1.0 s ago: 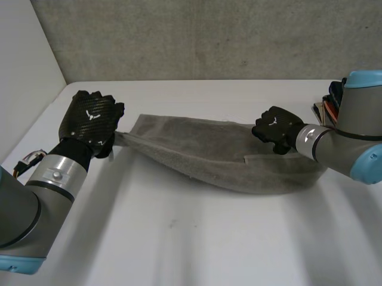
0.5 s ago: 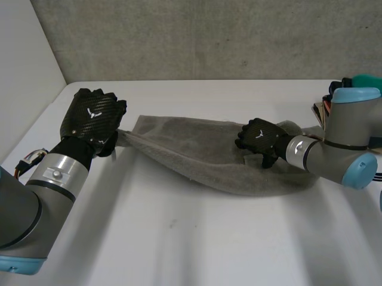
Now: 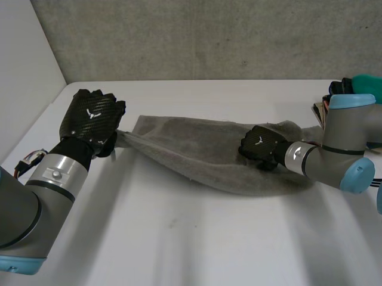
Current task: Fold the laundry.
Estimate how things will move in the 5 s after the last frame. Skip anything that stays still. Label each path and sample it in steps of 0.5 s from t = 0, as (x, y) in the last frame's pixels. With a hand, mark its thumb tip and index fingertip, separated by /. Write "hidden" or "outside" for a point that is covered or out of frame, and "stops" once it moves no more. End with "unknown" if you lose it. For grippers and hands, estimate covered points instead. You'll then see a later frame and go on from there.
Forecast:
gray towel: (226, 155) (216, 147) (206, 138) (207, 83) (209, 27) (203, 140) (202, 177) (203, 171) (206, 172) (212, 173) (225, 180)
left robot hand: (114, 138)/(117, 129) (97, 124)/(100, 114) (80, 109)/(82, 98) outside outside (91, 232)/(102, 219) (99, 181)/(108, 170) (114, 146)/(127, 114) (122, 151)/(139, 100) (125, 160)/(141, 103) (113, 149)/(128, 86)
right robot hand: (257, 165)/(242, 154) (294, 140)/(281, 128) (330, 114)/(319, 101) outside outside (333, 209)/(317, 193) (320, 166)/(307, 152) (310, 140)/(296, 107) (320, 152)/(306, 120) (337, 172)/(329, 161) (285, 150)/(263, 121)

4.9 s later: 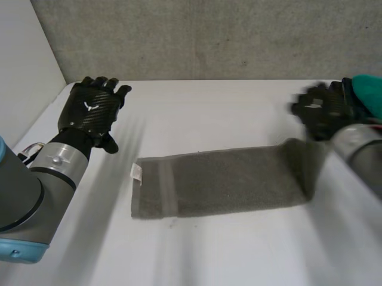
gray towel: (233, 180) (192, 182) (192, 182) (189, 180) (198, 181) (214, 189) (203, 193) (199, 195) (198, 195) (196, 192) (231, 149)
left robot hand: (114, 150)/(129, 88) (109, 142)/(122, 78) (153, 162)/(175, 99) (178, 181)/(197, 129) (133, 172)/(142, 119) (131, 170)/(140, 108) (167, 159)/(177, 89) (173, 210)/(180, 152) (190, 188)/(213, 126) (223, 154)/(271, 87) (225, 149)/(275, 80)
right robot hand: (313, 136)/(293, 110) (173, 206)/(142, 166) (260, 214)/(229, 169) (254, 209)/(230, 170) (264, 195)/(249, 171) (270, 190)/(253, 158) (236, 187)/(220, 130) (231, 205)/(212, 154) (228, 220)/(200, 170) (215, 229)/(186, 180) (209, 215)/(186, 169)

